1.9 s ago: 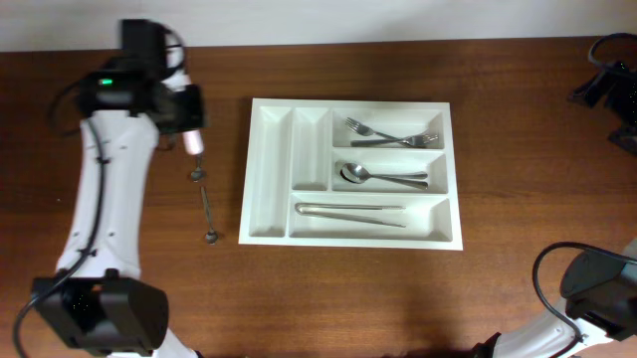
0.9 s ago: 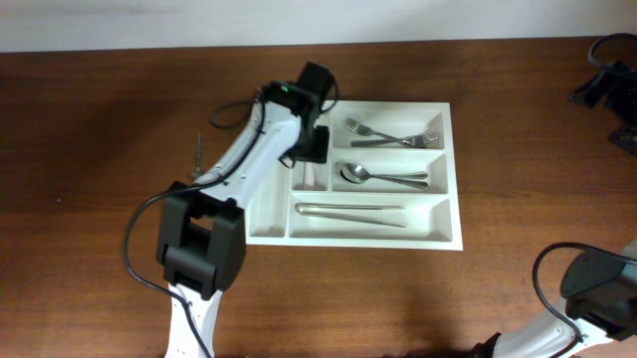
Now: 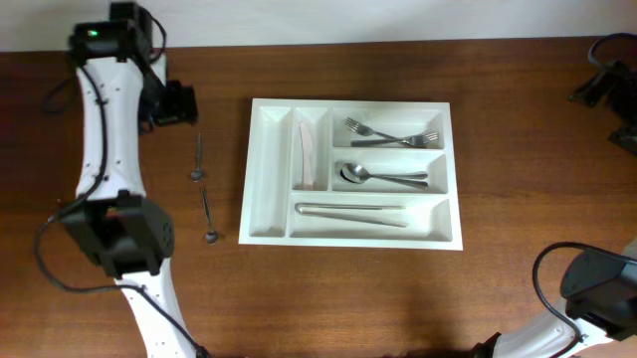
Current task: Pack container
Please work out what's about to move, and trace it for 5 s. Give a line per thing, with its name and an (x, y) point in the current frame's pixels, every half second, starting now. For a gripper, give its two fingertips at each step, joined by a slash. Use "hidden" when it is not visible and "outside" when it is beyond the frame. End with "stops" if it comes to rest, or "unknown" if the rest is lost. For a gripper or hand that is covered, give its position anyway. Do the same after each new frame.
robot's left gripper: (150, 133)/(195, 126) (173, 169)/(204, 168) (189, 159)/(211, 166) (177, 166)/(203, 180) (189, 180)/(216, 190) (191, 176)/(212, 185) (192, 182)/(209, 190) (195, 181)/(207, 188) (198, 181)/(205, 185) (192, 173)/(207, 182) (199, 171)/(208, 177)

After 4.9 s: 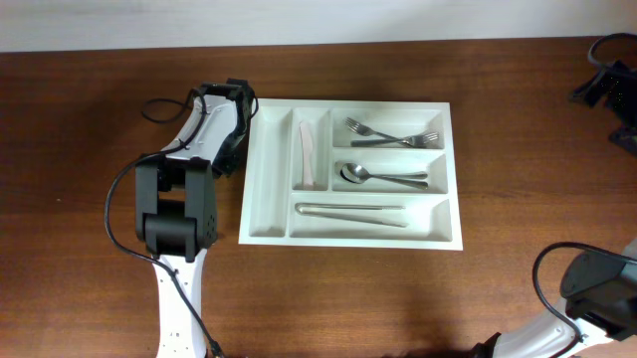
robot's left gripper: (199, 171)/(208, 177) (203, 172)/(207, 175) (201, 173)/(202, 173) (194, 132)/(195, 132) (256, 142)/(257, 142) (274, 172)/(275, 173) (264, 181)/(277, 187) (200, 150)/(232, 159) (188, 187)/(214, 181) (213, 214)/(228, 208) (170, 224)/(191, 217)

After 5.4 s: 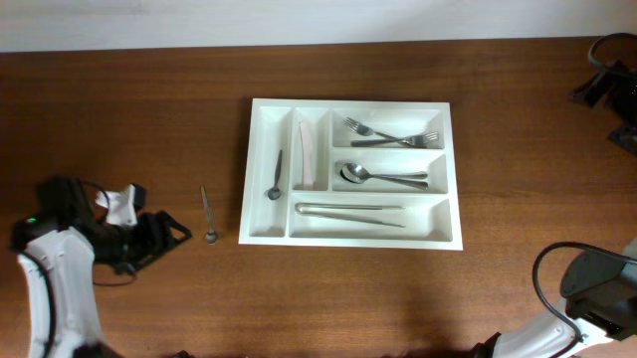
small metal teaspoon: (209, 217) (209, 217) (209, 217) (209, 217) (209, 217) (209, 217) (209, 217) (209, 217) (210, 207) (215, 179) (248, 146)
robot's left gripper: (162, 249)/(188, 233) (196, 244)/(209, 228) (204, 244)/(214, 228) (199, 249)/(211, 230) (198, 251)/(208, 231) (200, 249)/(207, 232) (208, 245)/(215, 228) (209, 243)/(212, 237) (209, 230)/(209, 230) (215, 202)/(215, 202) (243, 176)/(243, 176)

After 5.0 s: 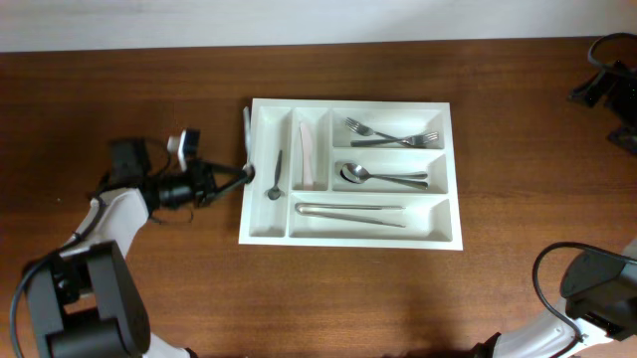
small metal teaspoon: (248, 146) (254, 145) (263, 161) (265, 173) (272, 190) stops
robot's left gripper: (243, 176)/(243, 176) (247, 171)/(247, 171) (253, 184)/(253, 184) (257, 195)/(258, 194) (253, 197)/(272, 176) (179, 139)/(203, 119) (60, 141)/(122, 136) (23, 124)/(94, 125) stops
robot's right gripper: (570, 96)/(608, 133) (570, 96)/(608, 133) (570, 96)/(608, 133) (570, 96)/(608, 133) (570, 96)/(608, 133) (570, 96)/(608, 133) (570, 96)/(608, 133) (537, 91)/(578, 124) (383, 118)/(432, 119) (377, 128)/(428, 124) (495, 119)/(573, 111)

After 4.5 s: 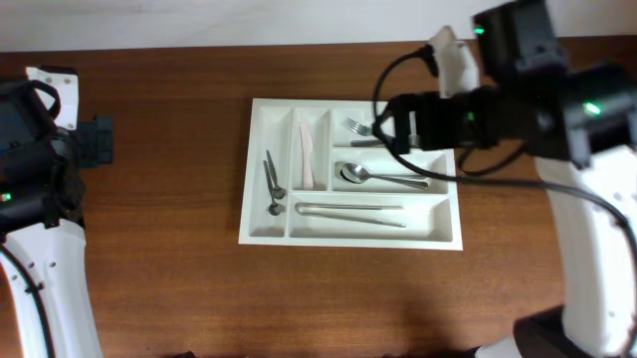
robot's left gripper: (23, 124)/(94, 126) (24, 125)/(94, 127) (24, 126)/(95, 128) (24, 126)/(95, 128) (24, 126)/(95, 128) (24, 126)/(95, 128) (24, 126)/(95, 128) (26, 128)/(96, 130) (58, 160)/(134, 164) (113, 194)/(179, 198) (162, 221)/(217, 231)
robot's right gripper: (377, 128)/(428, 124) (495, 119)/(573, 111) (510, 176)/(585, 178) (469, 236)/(526, 238) (459, 249)/(512, 251) (455, 251)/(506, 252) stops

